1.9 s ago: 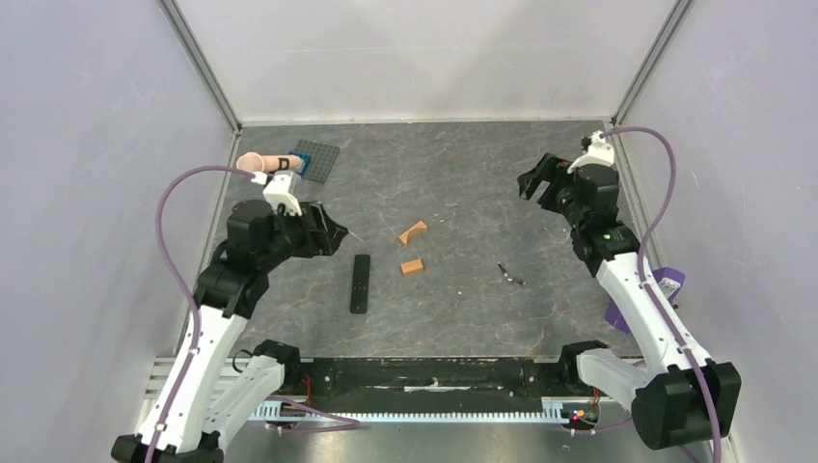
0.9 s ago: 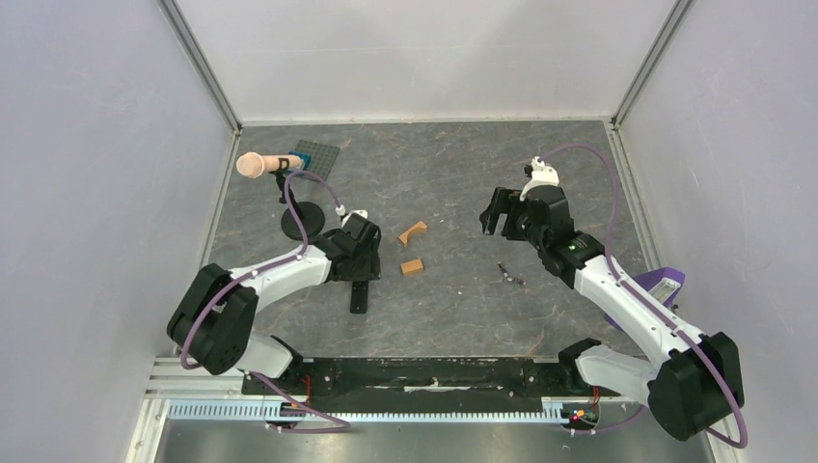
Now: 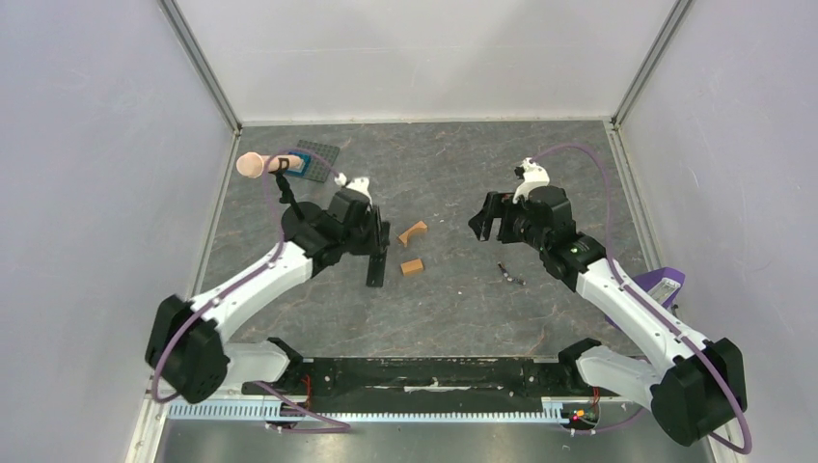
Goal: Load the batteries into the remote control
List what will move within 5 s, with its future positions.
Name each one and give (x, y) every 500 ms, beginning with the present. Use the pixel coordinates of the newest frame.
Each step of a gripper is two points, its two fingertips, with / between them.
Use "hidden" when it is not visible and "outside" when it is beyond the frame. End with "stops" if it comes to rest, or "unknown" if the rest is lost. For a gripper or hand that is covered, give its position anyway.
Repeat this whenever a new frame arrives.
black remote control: (378, 255) (422, 218) (436, 204) (437, 201) (432, 211) (414, 244) (405, 265) (403, 270) (398, 271) (399, 254) (403, 224)
robot's left gripper: (376, 243)/(385, 242) (432, 195)/(436, 200) (446, 185)/(444, 193) (445, 184)/(442, 192) (441, 190)/(440, 198) (423, 234)/(422, 243) (416, 255)/(415, 263) (416, 257)/(415, 265) (414, 261)/(412, 268) (405, 224)/(413, 247) (353, 181)/(376, 190)
robot's right gripper: (470, 222)/(500, 220) (446, 228)/(457, 202) (447, 237)/(447, 204) (428, 238)/(430, 207) (422, 224)/(434, 193) (442, 256)/(451, 198) (426, 256)/(421, 213) (426, 259)/(419, 237) (424, 258)/(422, 252) (423, 248)/(421, 242) (422, 230)/(423, 225)

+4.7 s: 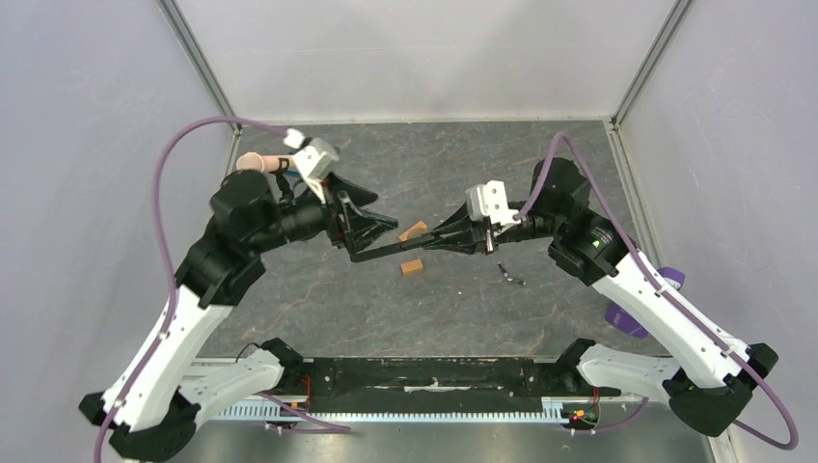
black remote control: (400, 247) (403, 211) (395, 174) (388, 177) (392, 191) (390, 192) (398, 193) (407, 196) (414, 202) (420, 206) (423, 208)
black battery cover: hidden (432, 209) (423, 181) (418, 186) (421, 202) (413, 203) (418, 206) (424, 211) (431, 220) (436, 226) (451, 257)
robot's left gripper: (381, 197)/(398, 219) (346, 186)/(368, 187) (358, 176)/(371, 169) (379, 164)/(382, 163) (386, 177)/(386, 177) (390, 183)/(391, 182) (397, 184)/(398, 184) (412, 190)/(413, 190) (416, 194)/(417, 195) (423, 198)/(424, 198) (425, 201)/(427, 202)
robot's right gripper: (423, 243)/(422, 237) (419, 209)/(421, 205) (415, 179)/(417, 178) (413, 183)/(413, 183) (414, 201)/(414, 202) (429, 226)/(432, 228) (428, 222)/(439, 226) (419, 211)/(430, 217) (422, 216)/(430, 222) (433, 229)/(441, 239) (448, 243)/(462, 256)

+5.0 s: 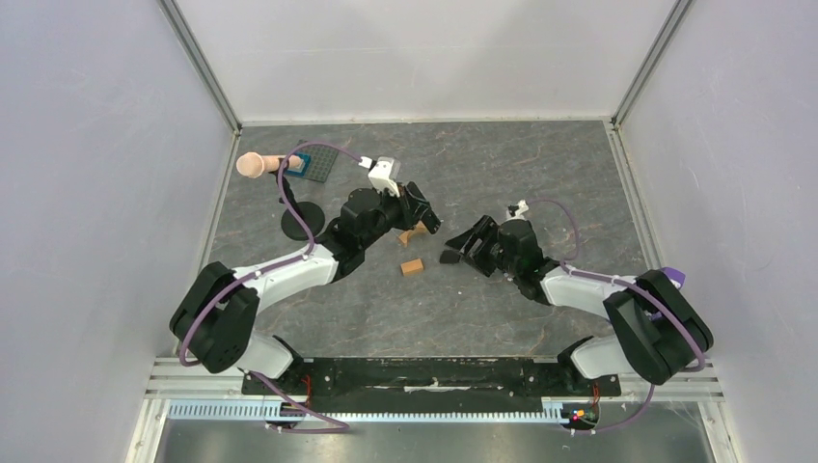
black remote control: (423, 208) (417, 219) (422, 246) (421, 262) (421, 265) (422, 264) (421, 262) (419, 262) (419, 259) (423, 254) (432, 244)
small dark battery: (516, 280) (516, 280) (516, 280) (516, 280) hidden (516, 280) (516, 280) (518, 280) (516, 275) (500, 261) (464, 243)
robot's left gripper: (425, 201)/(426, 202) (419, 208)/(420, 209) (430, 250)/(431, 251) (428, 260)/(428, 261) (428, 261)/(428, 263) (430, 260)/(430, 261) (429, 259)/(429, 260) (428, 259)/(428, 260) (428, 255)/(429, 256) (427, 251)/(428, 251) (438, 235)/(439, 235)
robot's right gripper: (448, 243)/(463, 256) (476, 230)/(503, 238) (500, 251)/(523, 251) (499, 267)/(519, 257) (513, 278)/(521, 272) (512, 275)/(522, 268) (513, 275)/(522, 270) (513, 275)/(515, 274) (513, 268)/(514, 268) (494, 253)/(495, 253) (462, 229)/(462, 228)

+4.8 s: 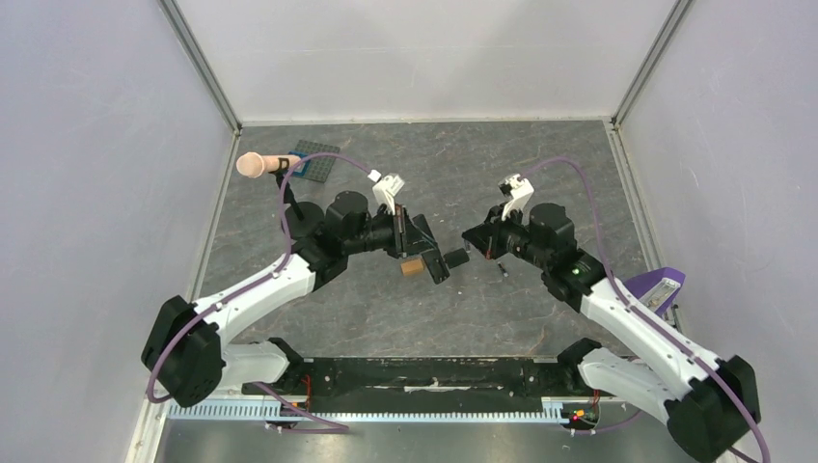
black remote control: (429, 249) (438, 231) (444, 220) (444, 220) (444, 219) (444, 215) (445, 211) (446, 212) (445, 210) stops
small dark battery: (467, 244) (460, 241) (456, 239) (455, 240) (456, 240) (457, 238) (458, 235) (460, 235) (461, 232) stops
robot's left gripper: (434, 243)/(435, 243) (447, 221)/(448, 221) (451, 216)/(452, 216) (452, 216)/(452, 216) (452, 215)/(453, 215) (452, 211)/(453, 211) (453, 206)/(454, 206) (454, 206)/(454, 206) (451, 202)/(451, 202) stops
robot's right gripper: (465, 232)/(465, 232) (459, 230)/(459, 230) (455, 232)/(455, 232) (452, 234)/(453, 233) (452, 237)/(452, 236) (451, 234)/(453, 231) (449, 232)/(455, 224) (451, 220)/(462, 208) (461, 215)/(482, 216) (455, 214)/(466, 225) (447, 217)/(458, 228)

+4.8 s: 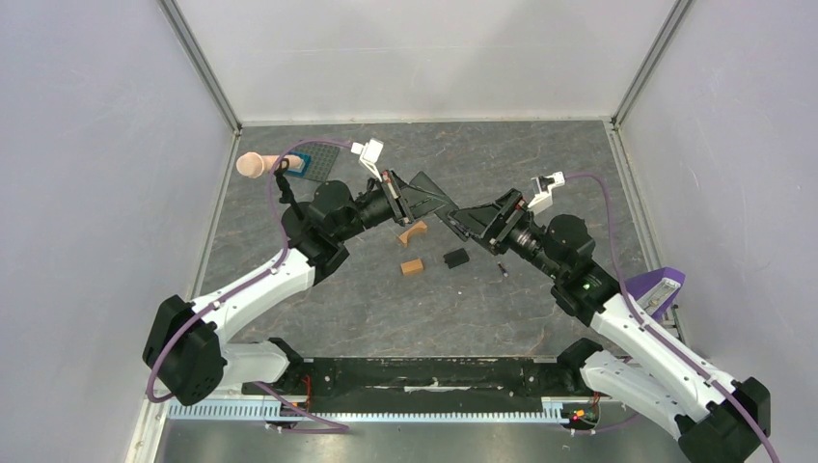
black remote control: (441, 206) (441, 208) (441, 208) (442, 207) (442, 205) (444, 207) (445, 208) (445, 210) (436, 217) (421, 225) (412, 218)
small dark battery: (458, 226) (458, 228) (458, 229) hidden hidden hidden (463, 230) (462, 231) (454, 237) (438, 243) (429, 235)
robot's left gripper: (448, 198)/(448, 198) (447, 199)/(448, 199) (447, 201)/(448, 200) (448, 198)/(449, 198) (451, 196)/(452, 195) (452, 198)/(452, 198) (452, 200)/(452, 200) (452, 201)/(452, 201) (447, 207)/(448, 207) (423, 218)/(424, 217) (410, 207)/(411, 206)
robot's right gripper: (451, 213)/(461, 225) (447, 217)/(456, 229) (449, 220)/(455, 229) (451, 219)/(454, 227) (452, 218)/(458, 230) (458, 215)/(463, 223) (460, 217)/(462, 221) (459, 221)/(461, 222) (461, 220)/(473, 228) (488, 242)/(515, 242) (496, 269)/(509, 266)

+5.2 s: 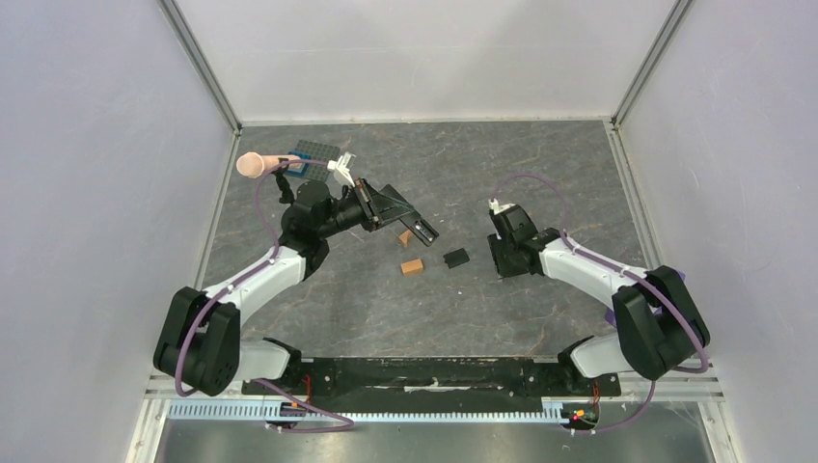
black remote control: (409, 215) (409, 215) (410, 215) (411, 213) (418, 218) (435, 239) (438, 242) stops
small dark battery: (426, 231) (426, 231) (427, 231) (427, 231) (431, 236) (445, 258) (447, 261) stops
small dark battery: hidden (502, 270) (485, 261) (461, 254) (456, 241) (455, 258) (455, 260) (454, 262) stops
robot's left gripper: (411, 208)/(412, 207) (412, 209)/(412, 208) (412, 208)/(413, 207) (413, 203)/(414, 202) (422, 211)/(422, 211) (441, 233)/(441, 232) (443, 237)/(443, 237) stops
robot's right gripper: (500, 272)/(512, 269) (501, 272)/(505, 271) (485, 264)/(487, 263) (455, 254)/(456, 252) (459, 236)/(461, 233) (458, 263)/(460, 262) (460, 266)/(462, 264) stops

